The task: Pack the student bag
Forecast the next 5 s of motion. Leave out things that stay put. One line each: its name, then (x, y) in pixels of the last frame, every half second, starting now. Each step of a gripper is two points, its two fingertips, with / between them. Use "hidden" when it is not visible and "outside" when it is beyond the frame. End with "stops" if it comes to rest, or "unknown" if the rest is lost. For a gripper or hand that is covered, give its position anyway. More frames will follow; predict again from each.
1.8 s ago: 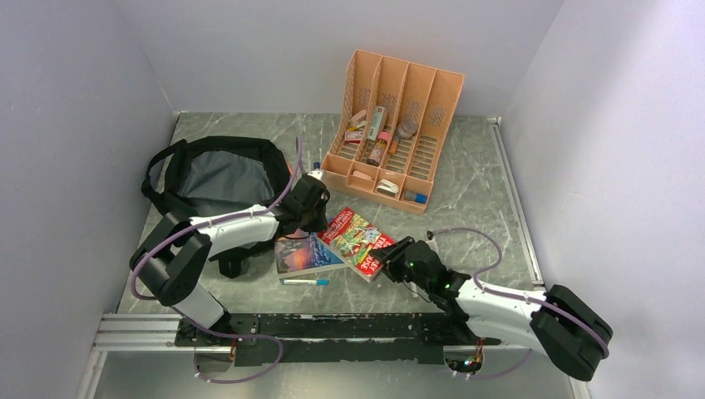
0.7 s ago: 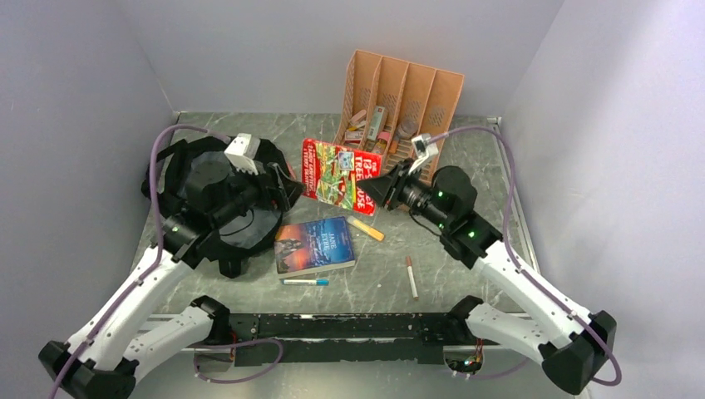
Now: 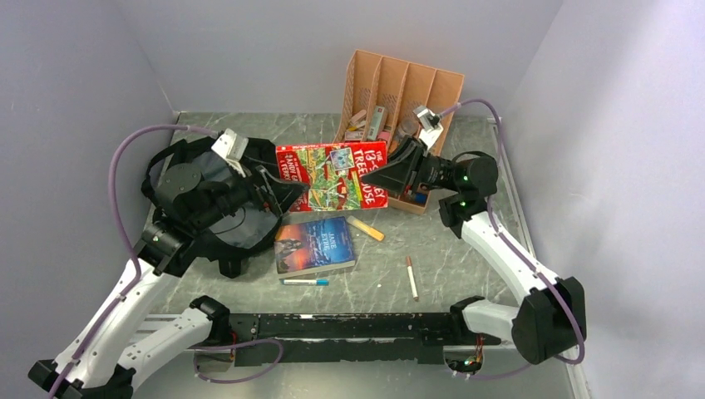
red paperback book: (333, 176) (332, 179) (309, 173) (220, 167) (185, 189) (179, 196) (175, 200) (185, 208) (204, 211) (209, 208) (218, 198)
robot's left gripper: (284, 168)/(306, 183) (310, 184)/(312, 190) (303, 179)/(305, 180) (217, 177)/(221, 175) (186, 196)/(190, 194) (184, 198)/(188, 195) (182, 206)/(185, 203) (187, 216)/(190, 213) (207, 215)/(210, 212) (214, 211)/(215, 207) (227, 198)/(228, 195)
robot's right gripper: (361, 176)/(360, 174) (362, 176)/(360, 173) (366, 152)/(377, 142) (313, 170)/(333, 160) (248, 232)/(254, 203) (237, 212)/(242, 186) (238, 196)/(240, 190) (234, 183)/(234, 183) (234, 171)/(234, 171) (234, 161)/(234, 160) (232, 152)/(232, 152)

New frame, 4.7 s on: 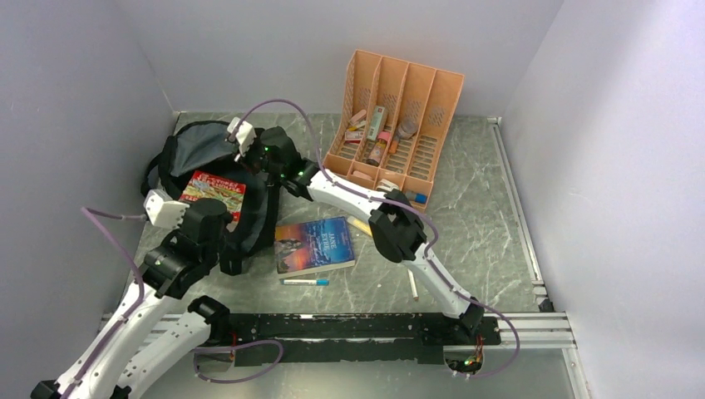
red paperback book: (210, 205) (224, 193) (212, 181) (219, 171) hidden (215, 163) (209, 176) (200, 199) (199, 205) hidden hidden
black backpack with grey lining: (216, 193) (219, 192) (221, 192) (220, 193) (217, 192) (215, 186) (206, 193) (188, 213) (187, 219) (192, 221) (198, 223)
robot's left gripper: (216, 206)/(218, 203) (229, 191)/(231, 188) (215, 191)/(216, 188) (227, 175)/(227, 172) (231, 162)/(232, 159) (228, 164)/(232, 148) (215, 186)/(222, 160) (185, 205)/(194, 176) (184, 207)/(194, 180) (210, 213)/(220, 188) (220, 238)/(234, 212)
robot's right gripper: (232, 155)/(232, 155) (234, 151)/(235, 151) (237, 149)/(238, 149) (235, 156)/(236, 156) (231, 161)/(231, 161) (231, 164)/(232, 164) (222, 164)/(223, 164) (200, 175)/(200, 175) (199, 180)/(199, 180) (210, 181)/(210, 181) (210, 180)/(211, 180)

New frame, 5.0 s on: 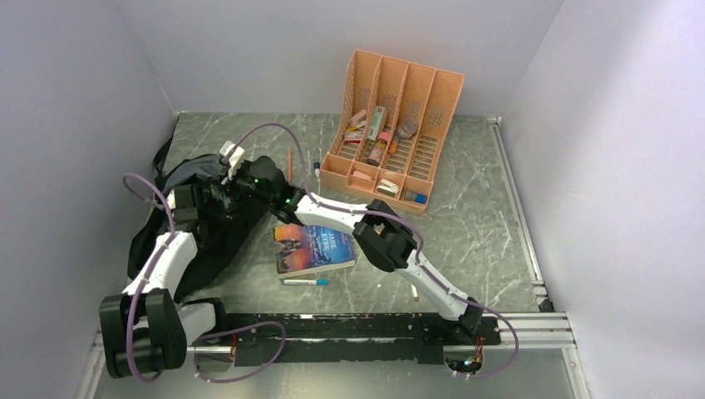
blue Jane Eyre book: (315, 246) (315, 246) (315, 246) (315, 246) (315, 246) (316, 246) (320, 245) (325, 243) (332, 240) (338, 237) (346, 233)
black backpack with grey lining: (198, 223) (213, 212) stops
yellow-orange highlighter: hidden hidden hidden (366, 228) hidden hidden (369, 229) (372, 230) (377, 230) (383, 229) (401, 221)
robot's left gripper: (220, 238)/(235, 213) (215, 224)/(231, 202) (198, 197)/(214, 173) (195, 174)/(212, 151) (254, 215)/(279, 204) (269, 256)/(296, 248) (278, 262)/(300, 254) (293, 253)/(297, 251) (298, 249)/(298, 249) (305, 246)/(305, 245) (312, 242)/(313, 242)
robot's right gripper: (213, 179)/(213, 179) (232, 181)/(232, 181) (232, 191)/(237, 184) (253, 179)/(269, 163) (329, 216)/(352, 213) (346, 240)/(370, 242) (342, 239)/(365, 239) (347, 238)/(369, 238) (356, 228)/(378, 231) (356, 226)/(377, 230) (364, 209)/(384, 216)

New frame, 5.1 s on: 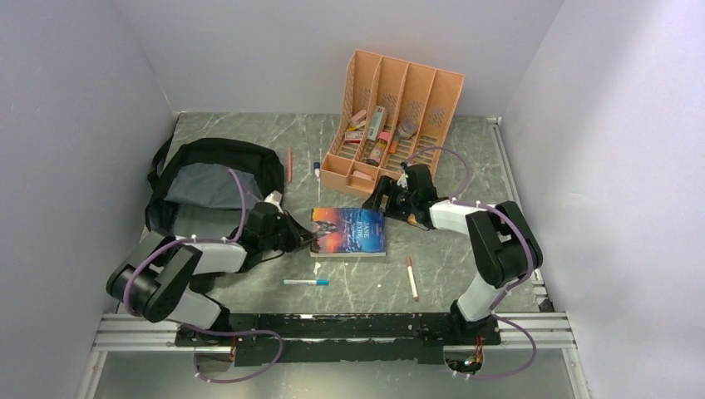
blue Jane Eyre book: (348, 231) (350, 232) (351, 232) (351, 230) (348, 223) (342, 205) (333, 191) (333, 194) (333, 195) (315, 190) (240, 163)
robot's left gripper: (313, 242)/(313, 242) (315, 242)/(315, 241) (317, 240)/(317, 240) (319, 239)/(319, 239) (292, 243)/(309, 237) (273, 209)/(295, 204) (279, 187)/(299, 190) (306, 191)/(313, 199) (312, 195)/(312, 198) (302, 191)/(306, 192) (227, 164)/(234, 163)
robot's right gripper: (363, 207)/(382, 214) (369, 211)/(382, 216) (370, 214)/(380, 220) (362, 224)/(368, 230) (366, 214)/(370, 215) (359, 194)/(362, 195) (361, 182)/(359, 181) (363, 183)/(360, 183) (363, 183)/(361, 181) (376, 160)/(391, 159) (322, 191)/(340, 180)

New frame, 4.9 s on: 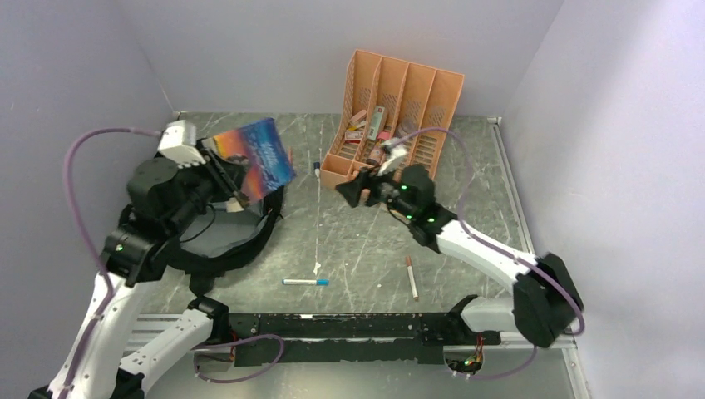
blue Jane Eyre book: (251, 163) (172, 168) (145, 183) (157, 195) (176, 209) (205, 227) (203, 213) (202, 201) (203, 211) (209, 216) (215, 210)
robot's left gripper: (238, 166)/(246, 165) (161, 178)/(170, 174) (143, 188)/(152, 182) (156, 198)/(165, 193) (169, 212)/(177, 206) (199, 229)/(206, 223) (199, 213)/(204, 206) (200, 202)/(203, 195) (200, 214)/(202, 206) (208, 215)/(209, 207) (214, 212)/(215, 204)
robot's right gripper: (336, 186)/(355, 178) (245, 230)/(253, 203) (230, 214)/(235, 189) (234, 206)/(235, 196) (231, 186)/(232, 186) (233, 172)/(233, 172) (234, 168)/(234, 168) stops

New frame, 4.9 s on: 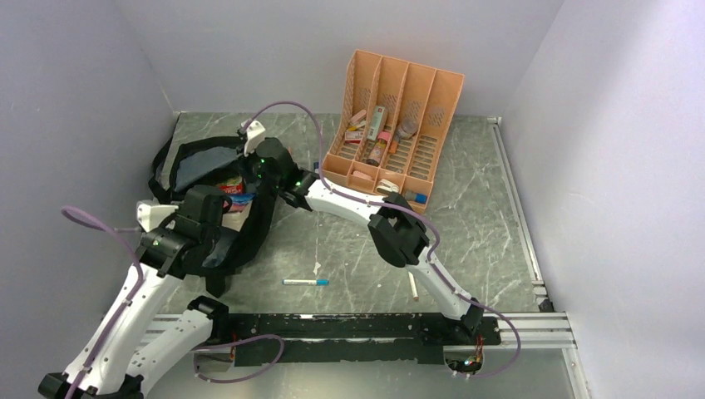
blue Jane Eyre book: (215, 212) (214, 198) (210, 191) (211, 188) (211, 184) (215, 179) (216, 180) (217, 182) (218, 183) hidden hidden
robot's left gripper: (213, 213)/(214, 205) (210, 201)/(210, 194) (207, 196)/(207, 189) (210, 192)/(209, 185) (207, 188)/(206, 182) (214, 174)/(213, 169) (217, 173)/(217, 163) (208, 192)/(208, 168) (177, 216)/(187, 192) (156, 231)/(173, 207) (147, 196)/(165, 172)
robot's right gripper: (232, 164)/(232, 163) (233, 165)/(233, 165) (232, 165)/(233, 165) (234, 168)/(234, 168) (234, 171)/(234, 171) (231, 173)/(231, 173) (231, 174)/(232, 174) (231, 174)/(232, 173) (236, 195)/(241, 190) (251, 194)/(263, 181) (248, 157)/(262, 153)

